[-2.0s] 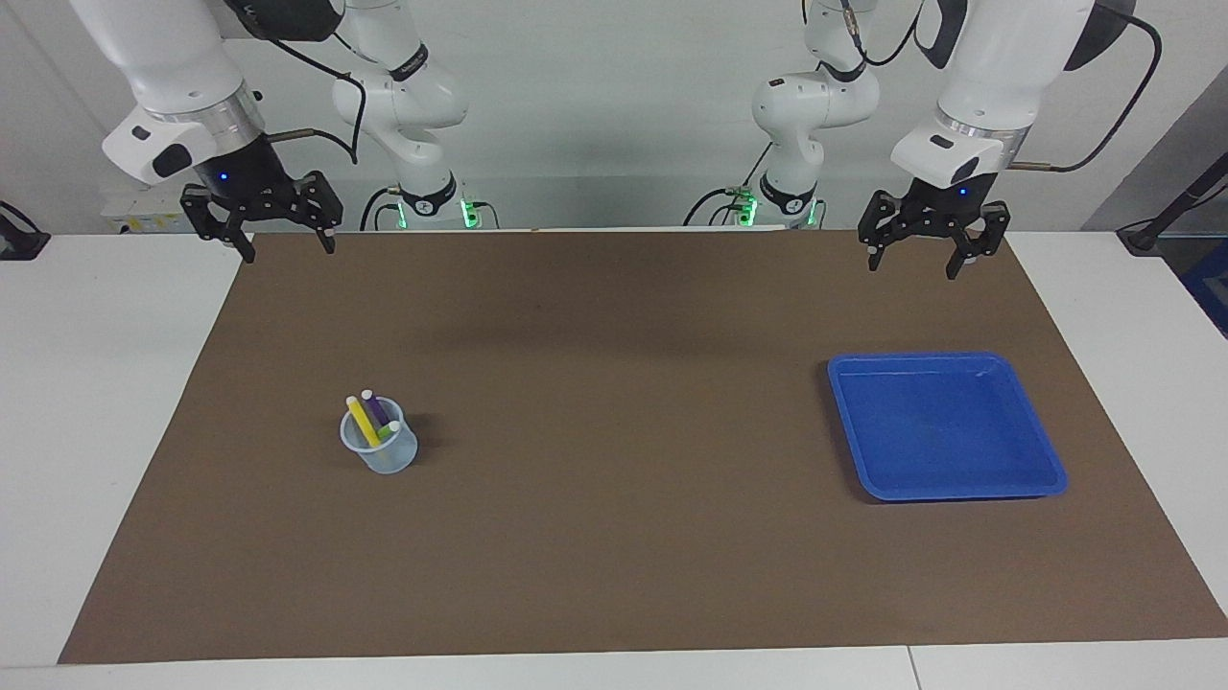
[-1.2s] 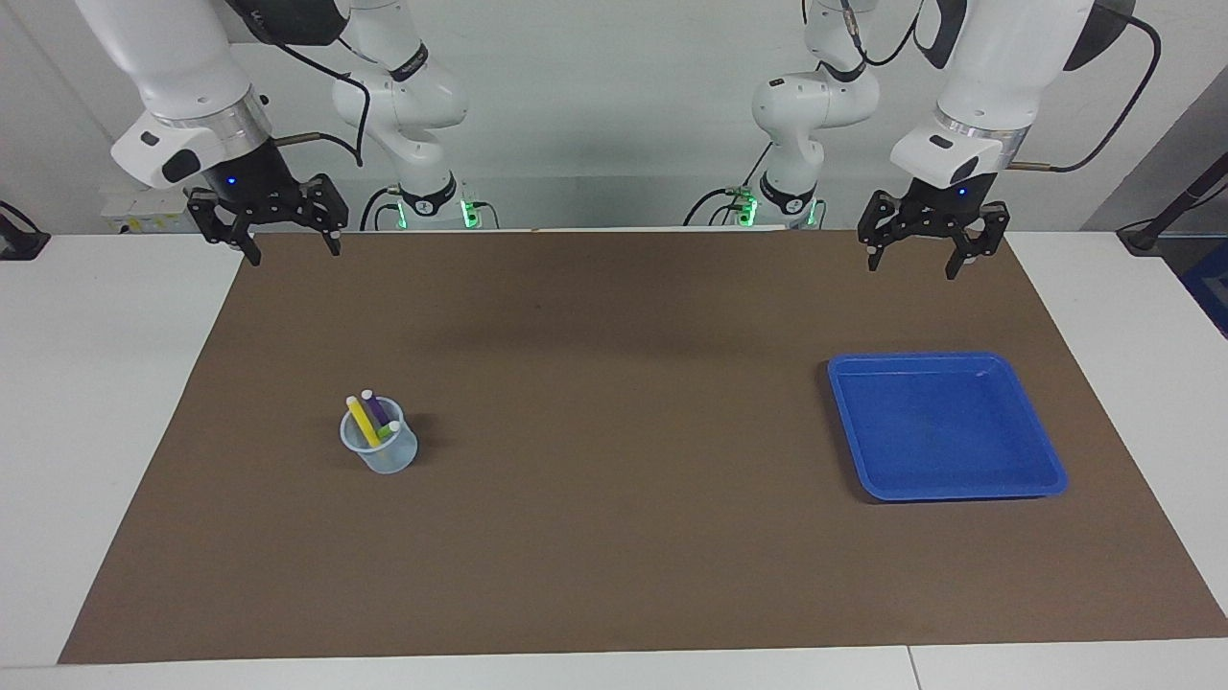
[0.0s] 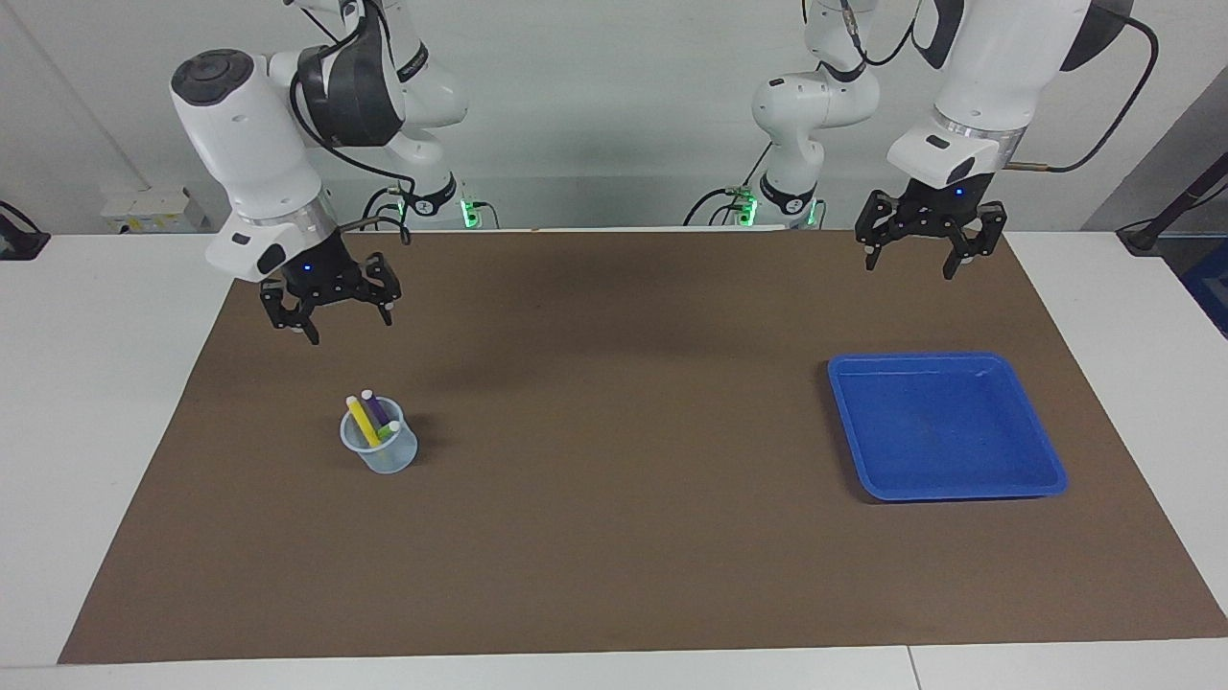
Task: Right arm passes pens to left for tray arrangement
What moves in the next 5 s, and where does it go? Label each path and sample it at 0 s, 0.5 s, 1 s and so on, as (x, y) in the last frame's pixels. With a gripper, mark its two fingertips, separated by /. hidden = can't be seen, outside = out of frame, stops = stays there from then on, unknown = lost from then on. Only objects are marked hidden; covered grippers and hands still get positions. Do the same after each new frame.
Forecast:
purple pen: (382, 422) (382, 422) (382, 422) (382, 422) (382, 422) (382, 422) (382, 422) (382, 419) (386, 400) (382, 375) (431, 347)
robot's left gripper: (875, 266)/(947, 273) (875, 265)/(947, 272) (874, 265)/(946, 272) (874, 265)/(946, 272) (871, 265)/(943, 273) (871, 265)/(942, 273) (871, 265)/(942, 272) (871, 265)/(942, 272) (871, 265)/(942, 272) (868, 265)/(939, 271) (844, 264)/(904, 267)
robot's right gripper: (317, 337)/(384, 320) (333, 373)/(397, 356) (340, 399)/(401, 381) (345, 410)/(403, 392) (352, 410)/(403, 394) (361, 412)/(395, 400) (360, 410)/(375, 405) (363, 409)/(373, 405) (362, 387)/(373, 382) (362, 357)/(374, 352) (409, 332)/(421, 327)

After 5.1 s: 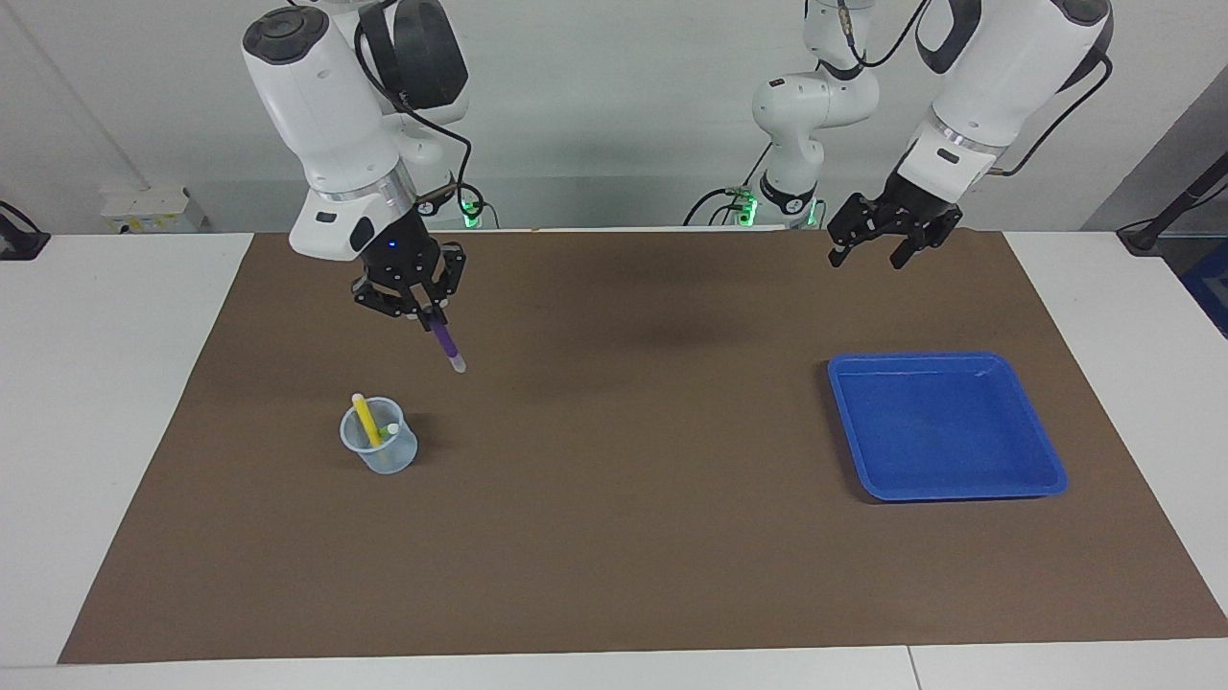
purple pen: (445, 341) (509, 328) (598, 311) (661, 299) (699, 291) (711, 286) (714, 285) (715, 283) (715, 282) (723, 283) (759, 290)
robot's left gripper: (838, 263)/(896, 264) (809, 261)/(841, 246) (795, 280)/(803, 250) (742, 304)/(738, 270) (747, 293)/(733, 256) (711, 292)/(699, 256) (707, 292)/(700, 273) (709, 291)/(705, 281) (706, 290)/(704, 283) (714, 289)/(717, 284) (739, 289)/(745, 286)
robot's right gripper: (427, 328)/(439, 323) (494, 312)/(505, 308) (572, 295)/(581, 293) (637, 281)/(644, 282) (665, 274)/(672, 275) (679, 270)/(686, 271) (680, 271)/(686, 272) (680, 273)/(686, 274) (680, 275)/(680, 275) (657, 275)/(678, 277) (516, 317)/(575, 298)

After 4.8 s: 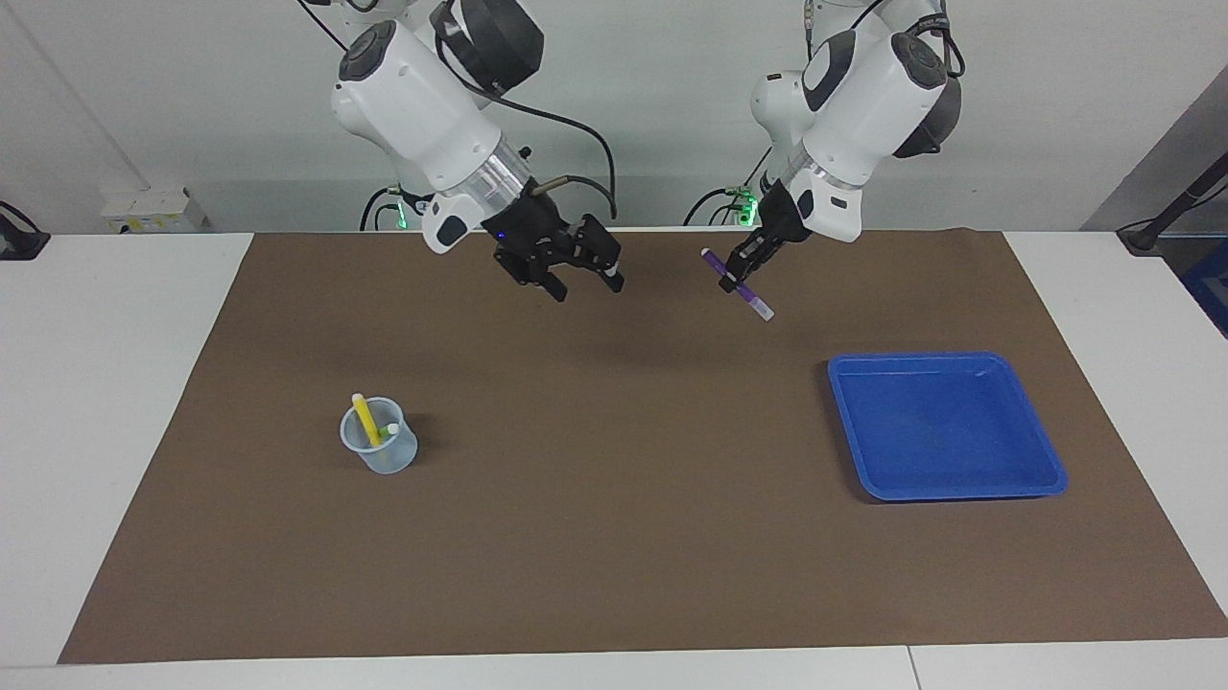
purple pen: (737, 284) (788, 298) (839, 312) (870, 320) (892, 329) (935, 359) (975, 401) (991, 427) stops
green pen: (384, 437) (384, 437) (384, 437) (384, 437) (384, 437) (384, 437) (384, 437) (384, 437) (383, 435) (379, 425) (375, 392)
robot's left gripper: (727, 289)/(732, 285) (783, 296)/(790, 294) (827, 306)/(836, 304) (854, 314)/(863, 313) (887, 324)/(896, 323) (922, 351)/(931, 350) (972, 397)/(982, 396) (977, 423)/(987, 423) stops
robot's right gripper: (573, 296)/(623, 288) (462, 342)/(525, 314) (403, 384)/(464, 351) (379, 415)/(434, 384) (380, 451)/(421, 427) (377, 453)/(416, 430) (377, 451)/(409, 433) (385, 448)/(403, 437) (389, 445)/(400, 439) (382, 433)/(394, 427) (382, 392)/(394, 385)

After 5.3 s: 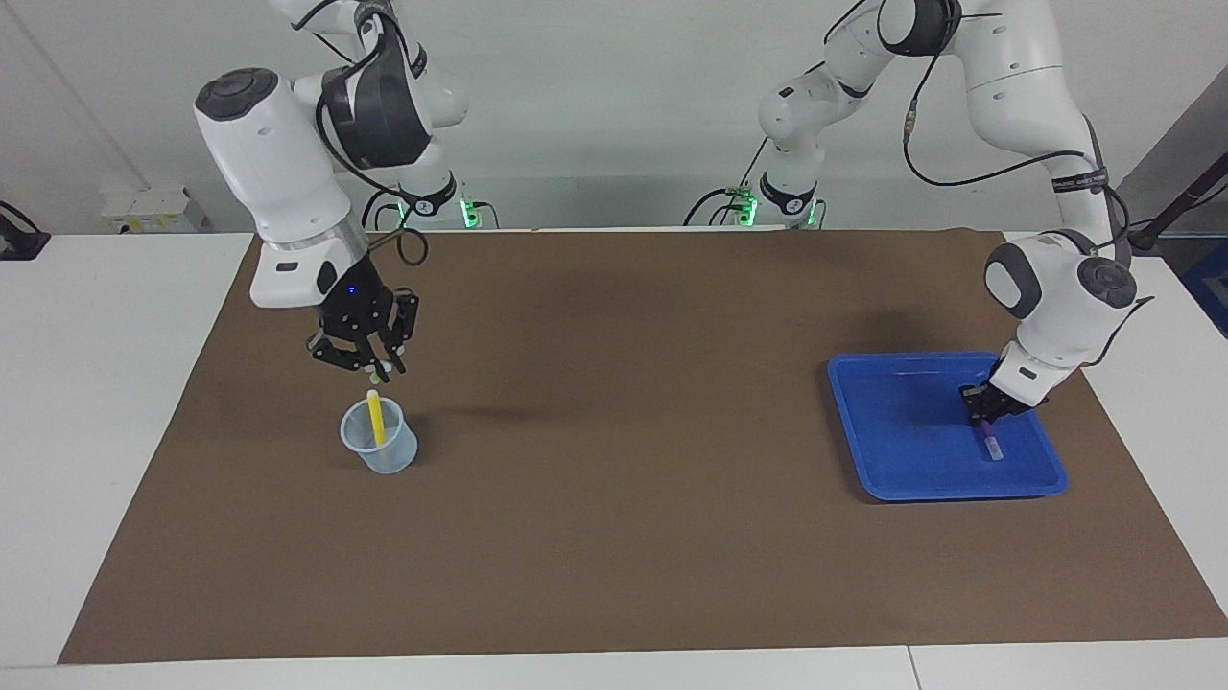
green pen: (374, 372) (457, 297) (494, 288) (536, 274) (591, 253) (625, 238) (650, 231) (660, 229) (661, 228) (665, 228) (671, 229)
robot's left gripper: (977, 422)/(987, 422) (975, 422)/(989, 422) (965, 421)/(1004, 420) (965, 421)/(1007, 420) (971, 420)/(1018, 420) (959, 393)/(1015, 398) (905, 364)/(952, 364) (827, 340)/(864, 326) (778, 329)/(793, 297) (764, 317)/(761, 271) (752, 279)/(746, 228)
robot's right gripper: (396, 356)/(408, 349) (466, 313)/(478, 307) (494, 301)/(506, 296) (533, 284)/(544, 281) (576, 266)/(586, 266) (595, 254)/(605, 256) (608, 249)/(617, 251) (625, 248)/(634, 250) stops

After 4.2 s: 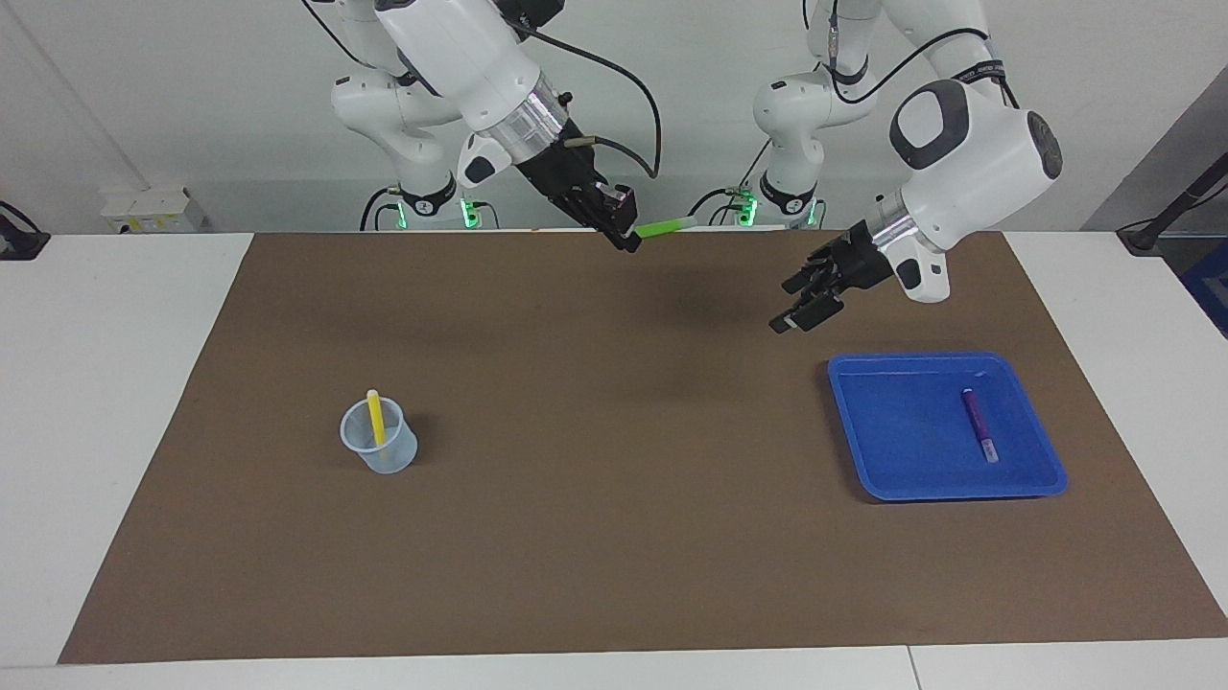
green pen: (662, 228) (668, 229) (674, 230) (678, 230) (680, 231) (681, 232) (683, 233) (683, 234) (685, 238) stops
robot's left gripper: (779, 324)/(780, 283) (754, 304)/(746, 254) (751, 278)/(750, 230) (777, 282)/(773, 232) (775, 283)/(757, 229) (751, 286)/(715, 232) (789, 289)/(754, 235) (751, 277)/(721, 220) (713, 276)/(684, 221) (699, 269)/(682, 234) (687, 256)/(682, 245)

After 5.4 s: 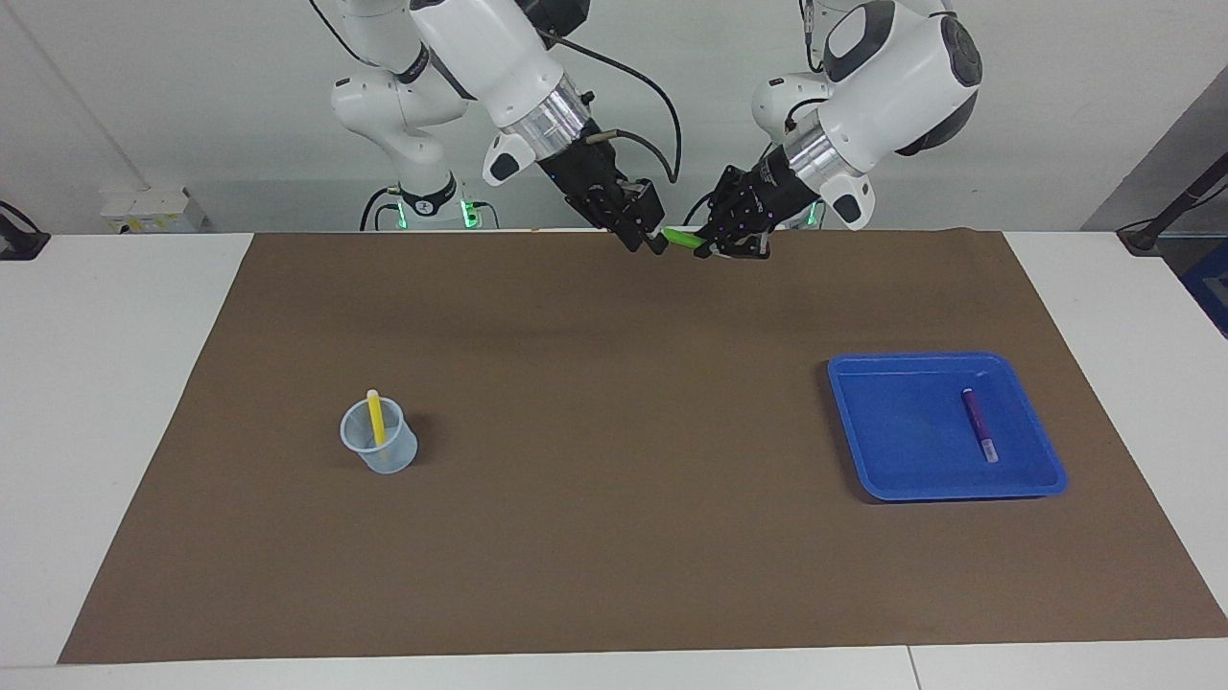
green pen: (697, 243) (720, 237) (749, 246) (809, 282) (862, 337) (906, 388) (931, 415) (932, 422) stops
robot's left gripper: (701, 255)/(698, 245) (730, 251)/(731, 242) (735, 252)/(741, 247) (804, 289)/(813, 287) (860, 349)/(870, 348) (903, 400)/(913, 399) (930, 428)/(941, 428) stops
robot's right gripper: (640, 248)/(662, 250) (552, 259)/(608, 252) (462, 297)/(525, 276) (388, 345)/(451, 317) (341, 385)/(403, 360) (331, 418)/(390, 394) (335, 418)/(388, 397) (344, 417)/(383, 402) (356, 414)/(373, 408) (360, 413)/(370, 409) (350, 406)/(361, 402)

